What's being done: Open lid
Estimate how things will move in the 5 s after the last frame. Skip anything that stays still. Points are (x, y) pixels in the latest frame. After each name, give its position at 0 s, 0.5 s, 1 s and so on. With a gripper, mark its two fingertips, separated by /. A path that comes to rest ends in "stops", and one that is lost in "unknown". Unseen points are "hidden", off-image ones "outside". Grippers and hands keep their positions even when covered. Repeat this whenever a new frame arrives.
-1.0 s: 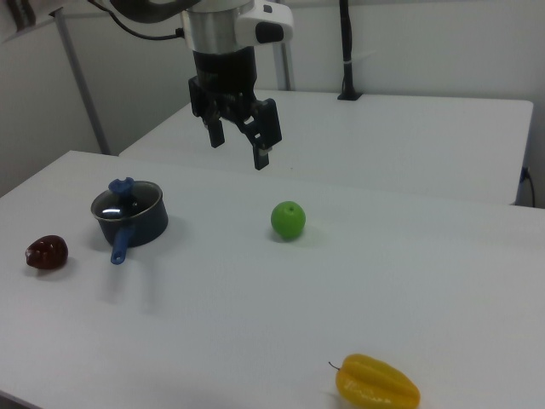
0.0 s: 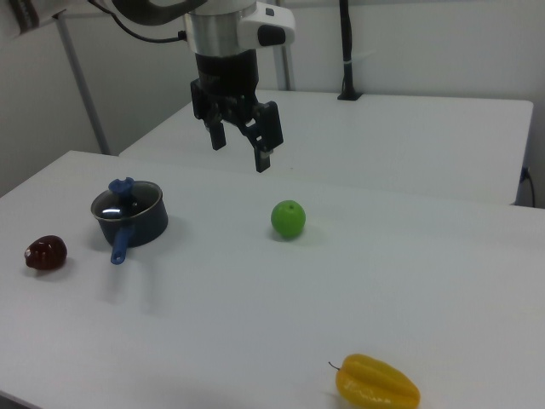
gripper: (263, 167)/(222, 148) (255, 159)/(215, 143) (181, 151)/(150, 137) (145, 171)/(136, 150) (130, 184)/(130, 162) (126, 197)/(125, 176) (126, 197)/(125, 176) (124, 196)/(123, 179) (124, 194)/(122, 175) (124, 193)/(121, 174) (127, 193)/(124, 180)

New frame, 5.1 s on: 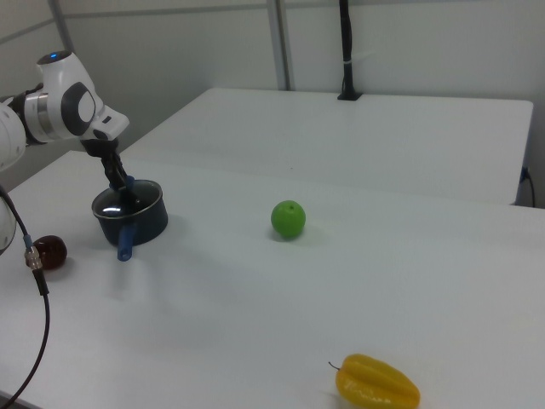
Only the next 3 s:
glass lid with blue knob: (127, 198) (142, 203) (156, 208) (180, 232) (208, 265) (211, 268) (214, 272)
gripper: (127, 193)/(124, 180) (128, 168)/(124, 155) (159, 178)/(149, 165) (195, 232)/(179, 219) (216, 258)/(201, 245) (221, 264)/(206, 251) (227, 255)/(203, 234)

